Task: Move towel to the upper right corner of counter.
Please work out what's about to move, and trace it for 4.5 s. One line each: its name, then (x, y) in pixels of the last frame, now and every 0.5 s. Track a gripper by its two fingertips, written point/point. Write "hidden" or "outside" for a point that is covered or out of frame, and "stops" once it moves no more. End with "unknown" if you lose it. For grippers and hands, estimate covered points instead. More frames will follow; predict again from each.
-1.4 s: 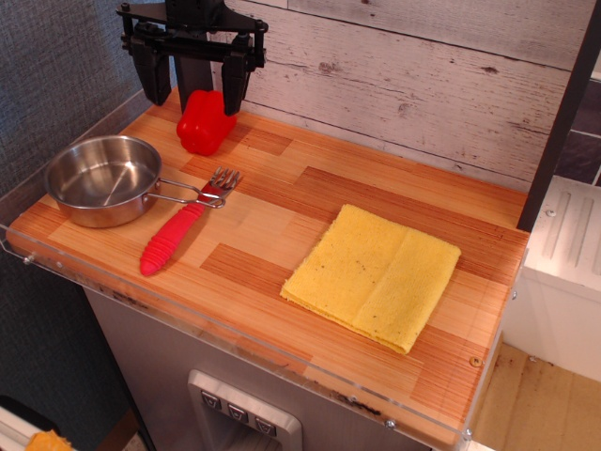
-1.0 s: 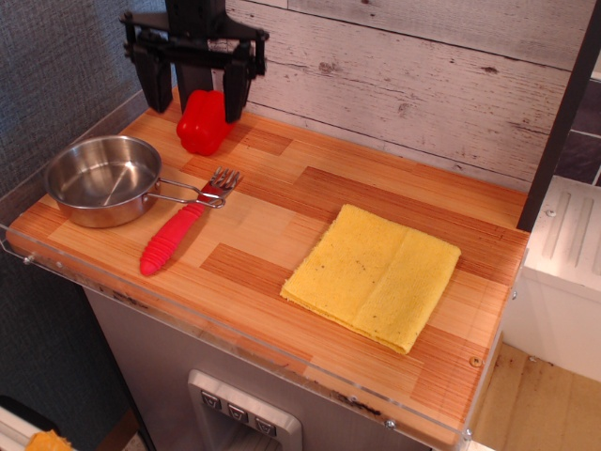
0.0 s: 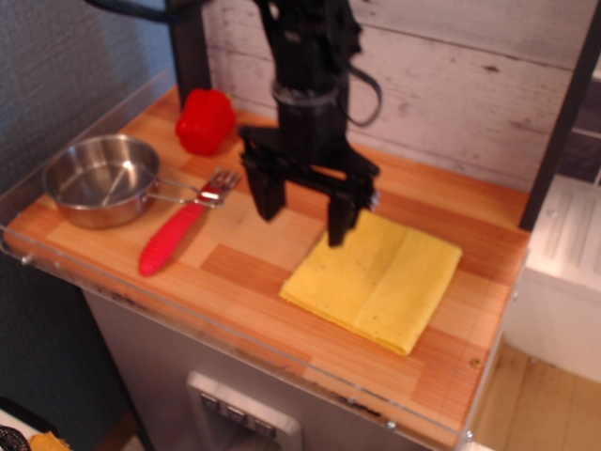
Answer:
yellow towel: (373, 275) (373, 275) (373, 274) (382, 256) (402, 224) (412, 207) stops
black robot gripper: (269, 219)/(336, 245) (298, 265)/(363, 295) (317, 293)/(380, 324) (329, 277)/(393, 302) (352, 241)/(412, 265) (364, 224)/(425, 245) (389, 198)/(457, 212) (376, 149)/(446, 169) (260, 136)/(332, 159) (213, 148)/(283, 171)

